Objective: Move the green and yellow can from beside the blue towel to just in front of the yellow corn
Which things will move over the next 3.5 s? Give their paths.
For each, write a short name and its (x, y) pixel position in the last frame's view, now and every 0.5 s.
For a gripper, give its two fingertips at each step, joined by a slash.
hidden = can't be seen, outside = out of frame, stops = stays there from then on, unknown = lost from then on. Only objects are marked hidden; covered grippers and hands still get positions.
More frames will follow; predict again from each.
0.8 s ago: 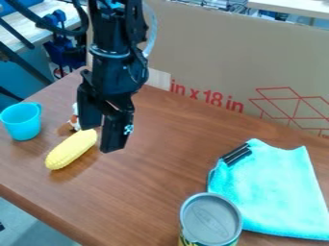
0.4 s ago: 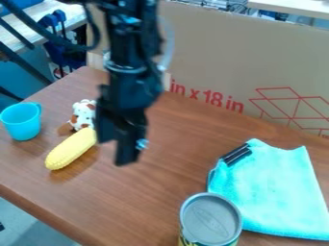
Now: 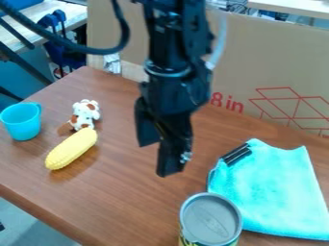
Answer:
green and yellow can: (210, 226) (210, 226) (210, 226) (199, 216) (180, 199) (149, 183) (101, 171) (85, 166)
black robot gripper: (150, 143)/(170, 174) (175, 172)/(197, 206) (186, 188)/(209, 225) (177, 185)/(202, 219) (155, 168)/(180, 198) (120, 151)/(145, 177) (72, 141)/(95, 161) (64, 109)/(88, 126)

